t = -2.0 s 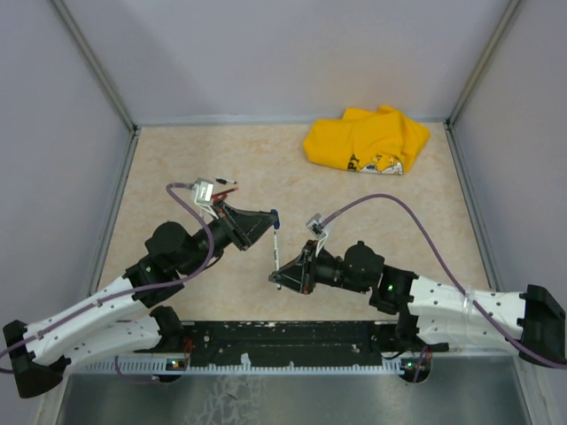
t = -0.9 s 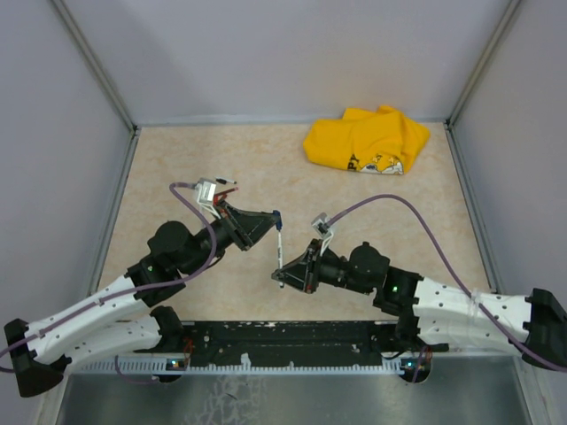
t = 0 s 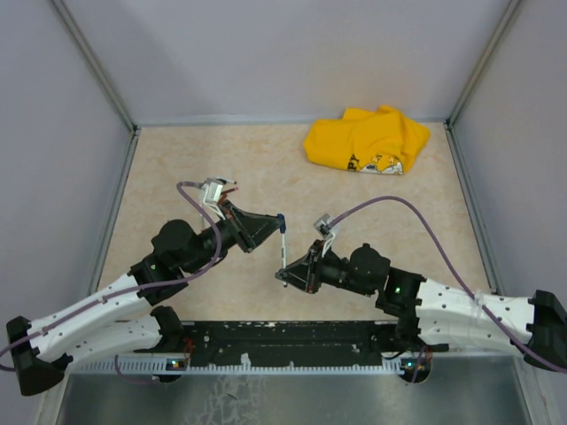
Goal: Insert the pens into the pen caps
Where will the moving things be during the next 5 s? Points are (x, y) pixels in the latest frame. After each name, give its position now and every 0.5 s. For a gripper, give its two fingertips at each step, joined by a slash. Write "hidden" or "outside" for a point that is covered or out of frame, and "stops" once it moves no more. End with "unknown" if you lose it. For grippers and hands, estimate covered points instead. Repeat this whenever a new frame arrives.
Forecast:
white pen with blue tip: (283, 254) (285, 255) (286, 255) (286, 254) (284, 254) (282, 256) (282, 255) (282, 251) (282, 245) (280, 236) (277, 224)
blue pen cap: (282, 223) (283, 224) (283, 225) (285, 229) (283, 230) (280, 232) (279, 231) (278, 229) (277, 225) (274, 216) (270, 204)
robot's left gripper: (282, 220)/(282, 220) (282, 221)/(283, 221) (283, 222)/(284, 222) (283, 223)/(286, 225) (280, 221)/(288, 227) (281, 222)/(288, 227) (284, 224)/(285, 225) (284, 222)/(285, 223) (284, 217)/(285, 218) (283, 210)/(283, 211) (278, 199)/(279, 199)
robot's right gripper: (277, 272)/(278, 271) (279, 272)/(280, 271) (280, 273)/(281, 272) (279, 270)/(280, 269) (280, 270)/(281, 269) (275, 272)/(276, 271) (276, 271)/(277, 270) (277, 265)/(278, 264) (278, 256)/(279, 255) (280, 247)/(282, 245) (277, 233)/(278, 231)

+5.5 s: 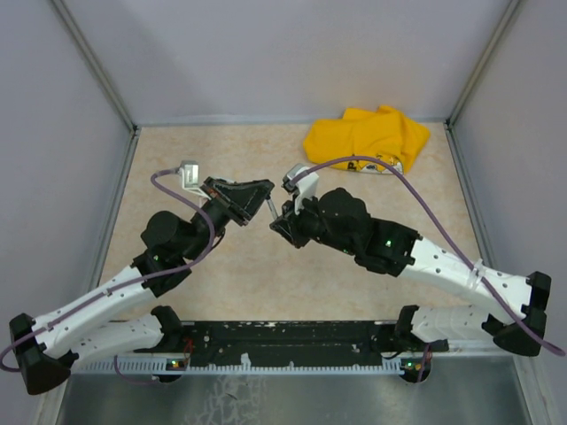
white pen with blue tip: (274, 212) (270, 203) (271, 210) (280, 230) (282, 241) (290, 231) (308, 230) (330, 232) (334, 238) stops
blue pen cap: (267, 194) (262, 185) (264, 191) (275, 210) (281, 219) (291, 208) (305, 206) hidden hidden hidden hidden
robot's left gripper: (275, 187)/(276, 188) (270, 178)/(271, 179) (271, 184)/(272, 185) (283, 203)/(284, 204) (288, 214)/(289, 215) (290, 225)/(297, 231) (276, 227)/(288, 233) (254, 241)/(270, 241) (246, 248)/(263, 247) stops
robot's right gripper: (273, 220)/(274, 218) (269, 209)/(271, 208) (270, 218)/(271, 216) (275, 240)/(276, 239) (276, 253)/(277, 251) (279, 242)/(280, 241) (303, 243)/(305, 242) (326, 245)/(328, 245) (334, 249)/(336, 249) (333, 249)/(335, 249) (329, 246)/(337, 244)

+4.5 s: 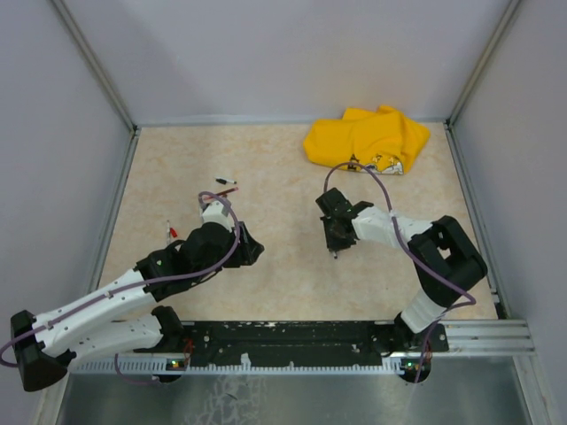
robot's left gripper: (246, 248)/(262, 247) (247, 247)/(264, 246) (223, 224)/(241, 221) (189, 232)/(205, 224) (175, 238)/(187, 228) (182, 230)/(194, 222) (178, 229)/(191, 221) (162, 238)/(175, 228) (160, 241)/(170, 235) (162, 243)/(169, 239) (166, 244)/(171, 241)
robot's right gripper: (333, 249)/(335, 249) (329, 246)/(337, 244) (333, 228)/(342, 227) (337, 242)/(347, 240) (338, 246)/(347, 244) (339, 247)/(348, 245) stops

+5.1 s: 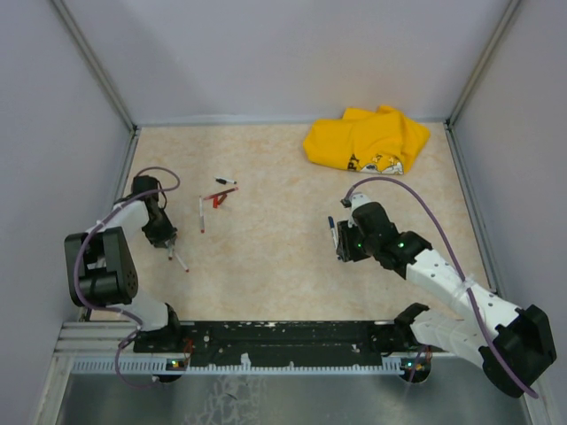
white pen with brown tip: (169, 240) (173, 238) (184, 235) (194, 226) (209, 219) (241, 223) (261, 224) (280, 231) (279, 234) (277, 238) (277, 239)
white pen with red tip: (179, 258) (183, 256) (192, 252) (203, 249) (209, 248) stops
robot's left gripper: (167, 246)/(172, 243) (170, 244)/(172, 243) (186, 239)/(187, 239) (197, 233)/(199, 233) (205, 217)/(206, 217) (243, 228)/(244, 228) (265, 230)/(266, 230) (282, 239)/(283, 240) (278, 232)/(283, 233) (280, 227)/(280, 227) (279, 228)/(279, 228)
robot's right gripper: (338, 251)/(346, 248) (338, 251)/(346, 248) (338, 251)/(346, 248) (338, 250)/(347, 248) (337, 247)/(347, 245) (315, 246)/(327, 245) (276, 254)/(286, 249) (275, 249)/(280, 246) (277, 249)/(279, 248) (274, 256)/(275, 255) (269, 247)/(273, 244)

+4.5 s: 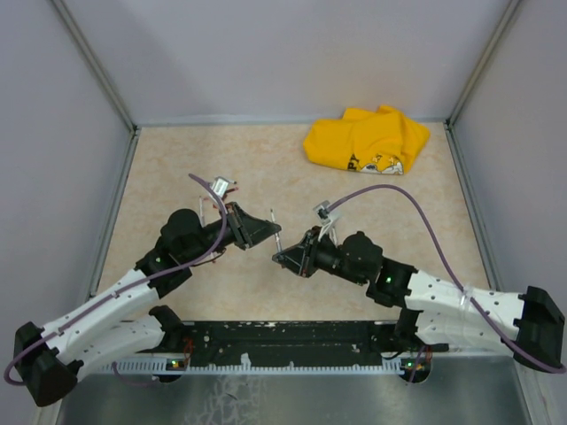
white pen with brown tip: (277, 238) (276, 239) (276, 241) (289, 239) (303, 237) (307, 241) (311, 246) (316, 250) stops
robot's left gripper: (280, 227)/(280, 227) (279, 228)/(279, 228) (278, 229)/(278, 229) (277, 229)/(279, 229) (240, 212)/(256, 213) (208, 211)/(225, 209) (211, 192)/(225, 192) (217, 190)/(228, 191) (220, 196)/(227, 197) stops
robot's right gripper: (274, 256)/(275, 255) (268, 247)/(273, 244) (269, 252)/(273, 250) (273, 252)/(275, 251) (301, 249)/(303, 248) (308, 259)/(310, 258) (311, 261)/(313, 260) stops

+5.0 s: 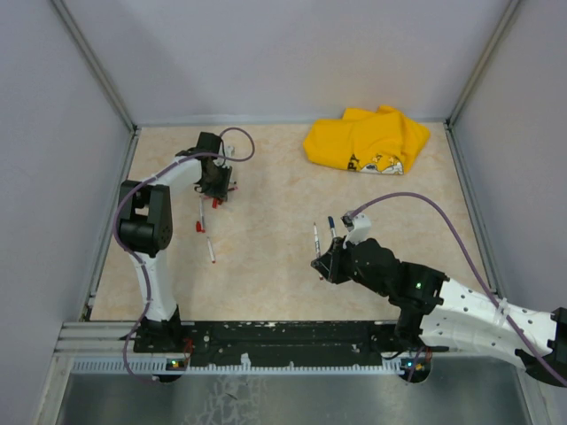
white pen with brown tip: (318, 251) (331, 246) (343, 241) (350, 242) (331, 244) (305, 249) (285, 259) (282, 261) (283, 258) stops
reddish-brown pen cap: (220, 200) hidden hidden hidden (292, 249) (284, 229) (275, 213) (276, 214) (278, 216) (281, 218) (284, 222)
robot's left gripper: (221, 199)/(226, 199) (222, 200)/(224, 201) (269, 214)/(270, 215) (291, 265)/(293, 266) (294, 248)/(295, 249) (284, 223)/(285, 224) (277, 211)/(278, 212) (278, 212)/(279, 212) (281, 214)/(282, 215) (282, 217)/(283, 217) (285, 219)/(286, 220)
robot's right gripper: (314, 262)/(316, 261) (314, 262)/(316, 261) (329, 253)/(331, 253) (343, 252)/(345, 252) (327, 254)/(329, 253) (291, 260)/(292, 259) (278, 272)/(279, 271) (275, 274)/(276, 273) (277, 271)/(278, 270) stops

